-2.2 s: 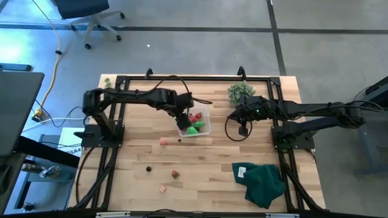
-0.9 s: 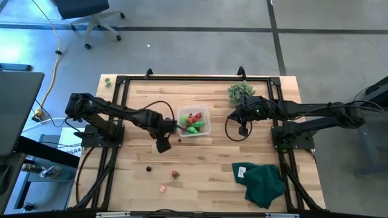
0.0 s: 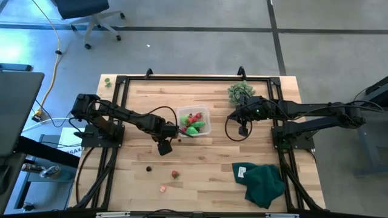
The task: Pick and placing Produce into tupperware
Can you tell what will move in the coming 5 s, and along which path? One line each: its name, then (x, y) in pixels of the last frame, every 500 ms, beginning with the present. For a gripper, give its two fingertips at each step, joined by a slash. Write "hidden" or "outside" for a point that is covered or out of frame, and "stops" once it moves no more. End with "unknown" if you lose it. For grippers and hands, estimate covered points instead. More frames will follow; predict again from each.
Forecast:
robot's left gripper: (162, 137)/(165, 144) (162, 139)/(165, 146) (162, 139)/(165, 146) (163, 140)/(165, 145) (163, 140)/(165, 144) (163, 139)/(165, 144) (166, 130)/(169, 134) (180, 120)/(182, 125) (187, 124)/(188, 129) stops

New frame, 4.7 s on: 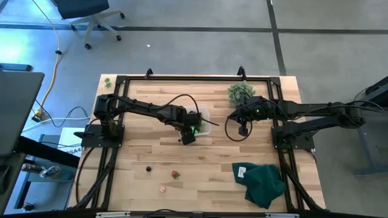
robot's left gripper: (187, 126)/(188, 130) (186, 123)/(188, 130) (183, 122)/(185, 129) (172, 117)/(172, 126) (174, 113)/(172, 121) (167, 122)/(166, 131) (173, 140)/(169, 148) (169, 141)/(167, 149) (169, 136)/(167, 145) (172, 136)/(171, 144) (177, 134)/(176, 142)

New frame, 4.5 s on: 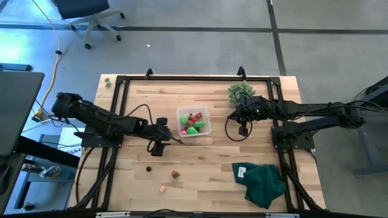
small dark blueberry: (179, 140) (179, 140) (179, 140) (179, 140) (179, 140) (179, 141) (178, 145) (184, 147) hidden hidden hidden
robot's left gripper: (172, 136)/(171, 144) (177, 134)/(176, 142) (180, 136)/(179, 144) (181, 137)/(180, 145) (181, 138)/(180, 144) (180, 141)/(180, 143) (179, 146)/(179, 147) (186, 148)/(185, 150) (191, 119)/(191, 122) (187, 114)/(186, 116) (187, 116)/(187, 118)

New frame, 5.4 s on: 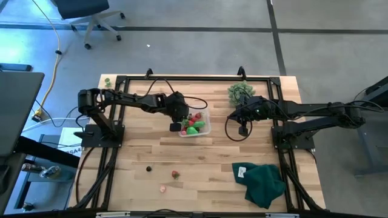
robot's left gripper: (187, 116)/(187, 118) (187, 117)/(187, 119) (189, 117)/(188, 123) (179, 123)/(177, 127) (154, 148)/(153, 150) (146, 153)/(144, 157) (147, 162)/(144, 169) (147, 164)/(144, 173) (149, 163)/(146, 173) (150, 165)/(147, 175) (151, 166)/(148, 175)

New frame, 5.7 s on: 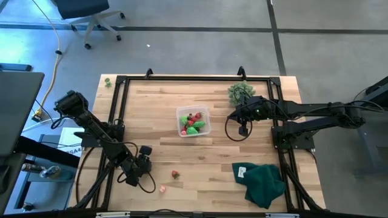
blackberry: (149, 169) (159, 165) (170, 160) (186, 137) (194, 116) hidden (201, 130) stops
robot's left gripper: (151, 167)/(149, 172) (152, 166)/(150, 171) (166, 165)/(164, 170) (191, 132)/(189, 137) (200, 118)/(198, 122) (202, 126)/(200, 130) (200, 128)/(199, 129) (180, 138)/(180, 138) (165, 159)/(164, 160) (175, 168)/(172, 170) (176, 169)/(169, 174)

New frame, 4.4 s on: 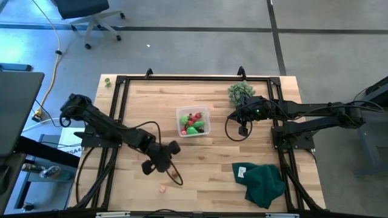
red strawberry: (175, 174) (175, 174) (175, 174) (175, 174) (175, 174) (175, 174) hidden (185, 142) (192, 114) (196, 113) (198, 117)
robot's left gripper: (171, 165)/(170, 166) (178, 168)/(171, 173) (177, 173)/(169, 178) (179, 173)/(172, 178) (179, 174)/(172, 179) (178, 175)/(173, 178) (184, 174)/(180, 177) (189, 139)/(186, 143) (198, 110)/(196, 115) (198, 112)/(196, 117) (199, 116)/(197, 122)

